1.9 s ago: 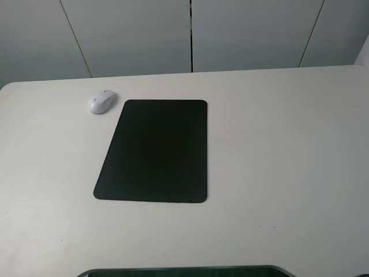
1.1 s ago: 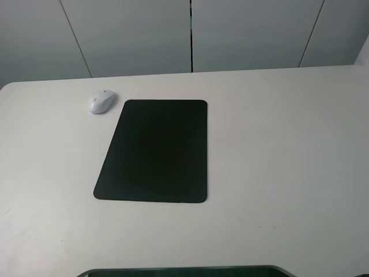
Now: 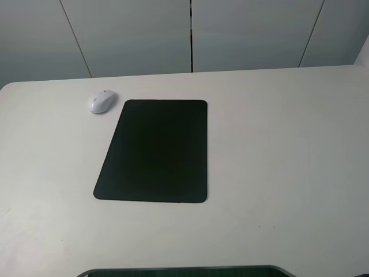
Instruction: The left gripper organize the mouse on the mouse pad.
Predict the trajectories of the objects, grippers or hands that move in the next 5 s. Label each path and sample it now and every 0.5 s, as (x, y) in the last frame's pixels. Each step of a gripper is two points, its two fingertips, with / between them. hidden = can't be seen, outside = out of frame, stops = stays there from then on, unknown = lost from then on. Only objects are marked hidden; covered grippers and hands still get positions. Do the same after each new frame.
left gripper: outside outside outside (0, 83)/(31, 88) (29, 69)/(67, 75) (49, 80)/(83, 85) (69, 91)/(99, 95) (76, 94)/(104, 99) (84, 97)/(110, 103) (87, 100)/(113, 106) (88, 100)/(115, 106)

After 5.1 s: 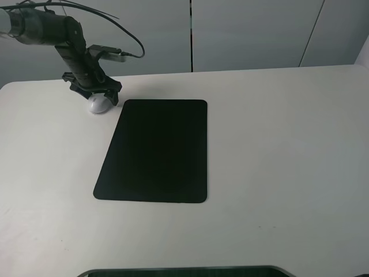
white computer mouse: (103, 102) (102, 102) (100, 101) (97, 99) (95, 97) (118, 102) (142, 107) (158, 112) (158, 117) (160, 125) (159, 132)
left gripper: (88, 99)/(115, 106) (89, 100)/(112, 106) (87, 101)/(109, 105) (85, 100)/(108, 103) (82, 100)/(106, 102) (105, 105)/(130, 107) (128, 109)/(154, 113) (145, 114)/(171, 120) (143, 118)/(171, 123) (146, 126)/(173, 132) (145, 132)/(171, 138)

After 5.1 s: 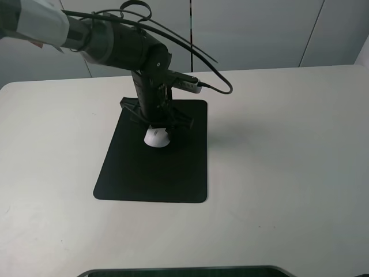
left gripper: (145, 133)/(171, 139) (145, 131)/(171, 137) (146, 132)/(172, 138) (146, 134)/(172, 139) (145, 134)/(172, 139) (139, 128)/(174, 135) (133, 123)/(171, 134) (117, 110)/(153, 125) (95, 77)/(134, 92) outside outside

